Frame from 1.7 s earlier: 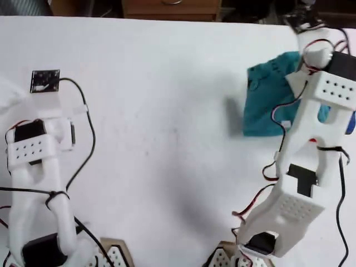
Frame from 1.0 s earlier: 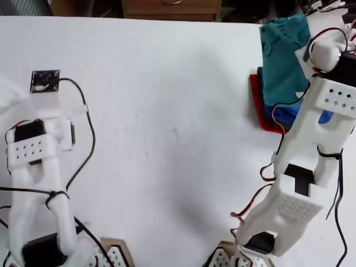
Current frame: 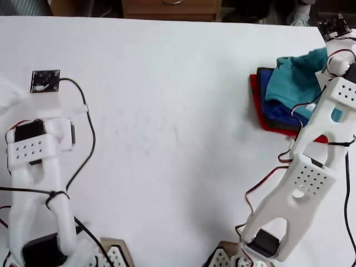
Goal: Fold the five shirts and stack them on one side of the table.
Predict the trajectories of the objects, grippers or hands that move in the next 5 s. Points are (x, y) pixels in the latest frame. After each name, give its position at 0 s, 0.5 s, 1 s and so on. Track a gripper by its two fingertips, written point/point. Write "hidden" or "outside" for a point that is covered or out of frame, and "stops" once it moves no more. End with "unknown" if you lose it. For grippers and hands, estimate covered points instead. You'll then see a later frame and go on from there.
teal shirt: (309, 86) (311, 88) (313, 90) (316, 93) (319, 97) stops
blue shirt: (306, 100) (306, 100) (306, 100) (308, 102) (312, 105) stops
left gripper: (59, 145)/(63, 145) (59, 145)/(63, 145) (59, 145)/(63, 145) (59, 145)/(63, 145) (59, 145)/(63, 145) (58, 145)/(63, 145) (49, 148)/(54, 147) (28, 156)/(32, 154) outside outside outside
right gripper: (326, 86)/(330, 88) (308, 87)/(314, 89) (290, 88)/(298, 90) (287, 96)/(295, 96) (295, 107)/(300, 106) (300, 99)/(305, 99) (296, 110)/(301, 109) (295, 98)/(299, 98) (245, 131)/(249, 129) (215, 153)/(219, 150) (214, 157)/(218, 154)

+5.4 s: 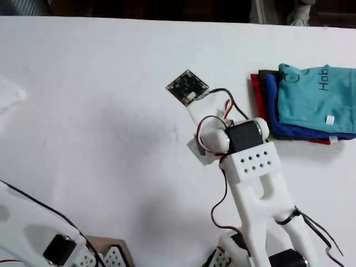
white shirt with cartoon print: (6, 101) (6, 101) (17, 115) (28, 131) (27, 136) (27, 136) (26, 138) (45, 138) (64, 139) (95, 146) (113, 153)
left gripper: outside outside outside (49, 115)/(59, 115) (31, 121)/(58, 118) (18, 147)/(39, 140) (23, 153)/(43, 146) (53, 143)/(67, 140) (82, 133)/(91, 133) (120, 137)/(125, 140) (91, 136)/(115, 146)
right gripper: (212, 151)/(216, 149) (212, 152)/(216, 149) (220, 151)/(224, 149) (231, 149)/(235, 147) (241, 146)/(245, 145) (241, 146)/(245, 145) (241, 146)/(245, 145) (254, 146)/(258, 145) (266, 145)/(271, 145) (276, 145)/(281, 145) (273, 144)/(278, 144)

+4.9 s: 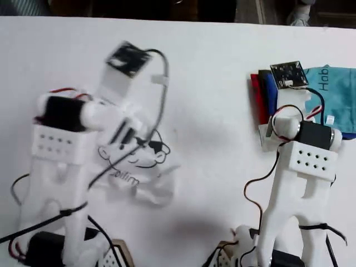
white shirt with cartoon print: (113, 153) (111, 152) (112, 152) (112, 152) (112, 152) (114, 151) (108, 159) (108, 153) (108, 147) (108, 141) (152, 151)
left gripper: (101, 131)/(126, 144) (51, 155)/(75, 156) (60, 159)/(77, 160) (69, 163)/(79, 164) (75, 159)/(79, 161) (63, 159)/(67, 161) (49, 186)/(53, 187) (40, 171)/(45, 172) (32, 156)/(36, 157) (23, 140)/(28, 142) (65, 137)/(70, 140)
right gripper: (276, 145)/(281, 145) (260, 141)/(264, 140) (256, 143)/(260, 141) (252, 144)/(256, 143) (249, 145)/(253, 144) (214, 116)/(228, 112) (135, 115)/(153, 106) (145, 106)/(159, 100) (156, 98)/(165, 94) (166, 90)/(171, 88) (233, 125)/(237, 125)

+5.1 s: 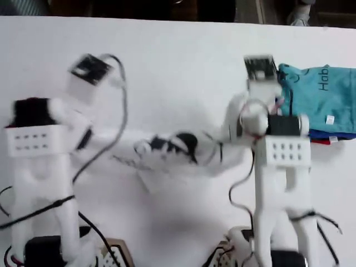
white shirt with cartoon print: (161, 152) (158, 163) (155, 173) (154, 177) (154, 179) (153, 181) (153, 181) (153, 181) (154, 175) (159, 161) (176, 151)
left gripper: (73, 137)/(78, 140) (75, 153)/(79, 155) (76, 169)/(81, 171) (74, 171)/(79, 173) (71, 170)/(75, 171) (67, 170)/(72, 170) (70, 168)/(75, 167) (72, 167)/(77, 165) (70, 163)/(75, 162) (62, 145)/(71, 144) (58, 126)/(90, 122)
right gripper: (246, 132)/(250, 132) (228, 133)/(240, 129) (209, 133)/(230, 127) (182, 132)/(203, 124) (153, 130)/(171, 121) (123, 127)/(140, 118) (116, 134)/(131, 124) (112, 138)/(123, 131) (128, 119)/(132, 117) (162, 84)/(166, 83) (208, 76)/(213, 75)

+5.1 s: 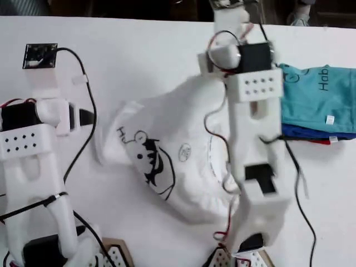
white shirt with cartoon print: (179, 149) (181, 164) (179, 166) (178, 165) (178, 161) (178, 144) (174, 126) (180, 122) (186, 118) (185, 137) (179, 162)
left gripper: (57, 122)/(93, 118) (91, 121)/(121, 123) (122, 113)/(147, 118) (123, 112)/(136, 115) (121, 109)/(125, 110) (103, 102)/(107, 104) (72, 96)/(77, 98) (55, 93)/(63, 95) (38, 89)/(48, 92) (15, 101)/(27, 102) (9, 110)/(21, 110)
right gripper: (217, 74)/(222, 73) (261, 132)/(265, 131) (259, 148)/(264, 147) (259, 145)/(264, 144) (257, 131)/(262, 130) (252, 72)/(260, 71) (271, 27)/(282, 29) (297, 25)/(311, 30) (324, 23)/(340, 31) (340, 51)/(351, 63) (344, 113)/(346, 121)

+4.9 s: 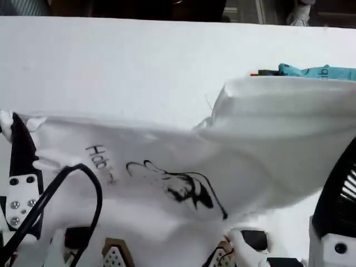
white shirt with cartoon print: (181, 164) (172, 151) (165, 144) (157, 144) (151, 144) (151, 144) (151, 146) (152, 157) (155, 168) (156, 174) (157, 177)
left gripper: (1, 114)/(14, 113) (40, 96)/(50, 97) (66, 93)/(71, 94) (69, 97)/(74, 98) (72, 102)/(76, 103) (70, 105)/(75, 106) (64, 111)/(68, 113) (60, 133)/(64, 135) (67, 170)/(71, 172) (70, 189)/(76, 192) (68, 198)/(79, 203)
right gripper: (355, 135)/(355, 144) (296, 26)/(310, 29) (241, 33)/(248, 33) (219, 61)/(225, 60) (203, 83)/(207, 81) (206, 82)/(210, 80) (209, 84)/(214, 82) (215, 104)/(220, 102) (222, 148)/(226, 146) (227, 173)/(232, 170) (228, 187)/(233, 183)

